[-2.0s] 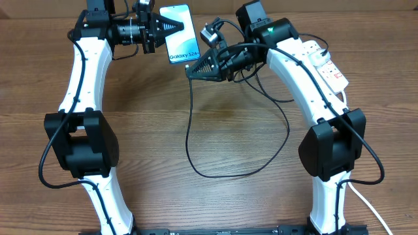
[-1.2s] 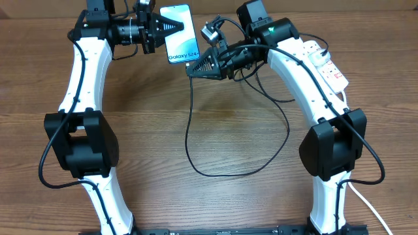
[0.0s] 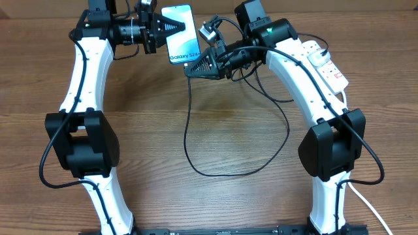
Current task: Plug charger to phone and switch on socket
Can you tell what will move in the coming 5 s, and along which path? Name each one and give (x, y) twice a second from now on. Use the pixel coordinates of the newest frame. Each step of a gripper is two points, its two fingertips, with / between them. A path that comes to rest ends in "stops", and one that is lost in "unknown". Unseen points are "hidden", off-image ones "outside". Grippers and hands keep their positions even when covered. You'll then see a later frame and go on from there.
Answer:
Galaxy S24+ phone: (181, 34) (181, 34) (181, 34) (180, 34) (180, 34) (179, 34) (179, 34) (180, 34) (176, 34) (160, 33) (151, 39)
black charger cable plug: (187, 69) (187, 69) (187, 69) (187, 68) (187, 68) (186, 67) (186, 67) (186, 67) (188, 69) (202, 82) (220, 98)
robot's left gripper: (184, 28)/(184, 28) (184, 28)/(184, 28) (184, 28)/(184, 28) (183, 28)/(183, 28) (183, 28)/(183, 28) (182, 28)/(182, 28) (182, 28)/(182, 28) (182, 28)/(182, 28) (182, 28)/(182, 28) (153, 30)/(153, 30) (151, 34)/(151, 34)
robot's right gripper: (188, 75)/(188, 75) (188, 75)/(188, 75) (188, 75)/(188, 75) (188, 75)/(188, 75) (188, 74)/(188, 74) (188, 73)/(188, 73) (188, 73)/(188, 73) (188, 73)/(188, 73) (188, 73)/(188, 73) (204, 83)/(204, 83) (223, 99)/(223, 99)

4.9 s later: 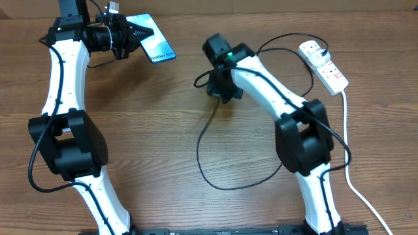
black charger cable plug: (219, 97) (226, 105) (238, 109) (249, 112) (250, 111) (251, 110) (251, 110) (249, 109) (244, 108) (240, 107) (240, 106)
robot's right gripper: (222, 96)/(222, 96) (222, 100)/(230, 102) (230, 105)/(249, 110) (227, 111)/(255, 116) (234, 108)/(252, 112) (244, 107)/(258, 112) (243, 107)/(254, 111) (241, 108)/(252, 112) (242, 111)/(245, 112) (240, 108)/(241, 108) (239, 106)/(242, 107)

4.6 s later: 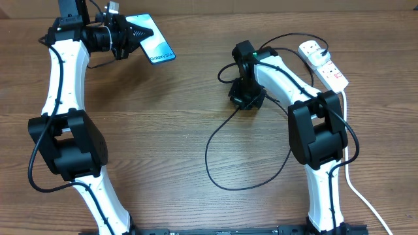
Galaxy S24+ phone: (151, 39) (151, 39) (151, 39) (153, 38) (158, 36) (165, 33) (171, 31) (176, 30) stops
black charger cable plug: (240, 106) (240, 106) (239, 104) (225, 88) (205, 65) (198, 67) (190, 69) (184, 68) (184, 66) (182, 64) (182, 63)
robot's left gripper: (151, 34)/(151, 34) (151, 34)/(151, 34) (151, 34)/(151, 34) (154, 33)/(154, 33) (162, 28)/(162, 28) (174, 25)/(173, 25) (175, 24)/(174, 24) (182, 25)/(181, 24) stops
robot's right gripper: (238, 107)/(242, 108) (239, 106)/(242, 107) (242, 104)/(242, 104) (221, 87)/(221, 87) (203, 79)/(203, 79) (191, 88)/(191, 88) (190, 80)/(190, 80) (185, 79)/(185, 79) (187, 75)/(187, 75) (184, 73)/(184, 73) (182, 71)/(182, 71)

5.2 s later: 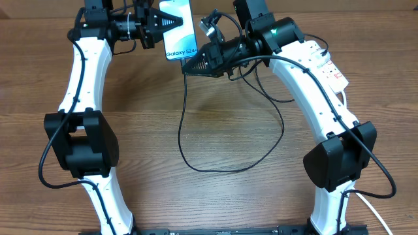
Galaxy S24+ phone: (178, 29) (178, 29) (179, 30) (189, 50) (198, 69) (202, 80) stops
black charger cable plug: (184, 63) (184, 63) (184, 65) (195, 81) (203, 97) (205, 106) (202, 105) stops
robot's left gripper: (181, 23)/(181, 23) (182, 24)/(182, 24) (182, 23)/(182, 23) (182, 43)/(182, 43) (204, 72)/(205, 72) (199, 76)/(204, 74) (182, 76)/(196, 71) (154, 43)/(178, 37) (148, 36)/(179, 29) stops
robot's right gripper: (186, 72)/(186, 72) (186, 70)/(186, 70) (184, 64)/(194, 69) (195, 74)/(220, 79) (234, 63)/(259, 74) (258, 62)/(285, 74) (285, 63)/(315, 76) (343, 29)/(374, 45) (356, 48)/(383, 63) (338, 53)/(363, 68) (336, 55)/(361, 70)

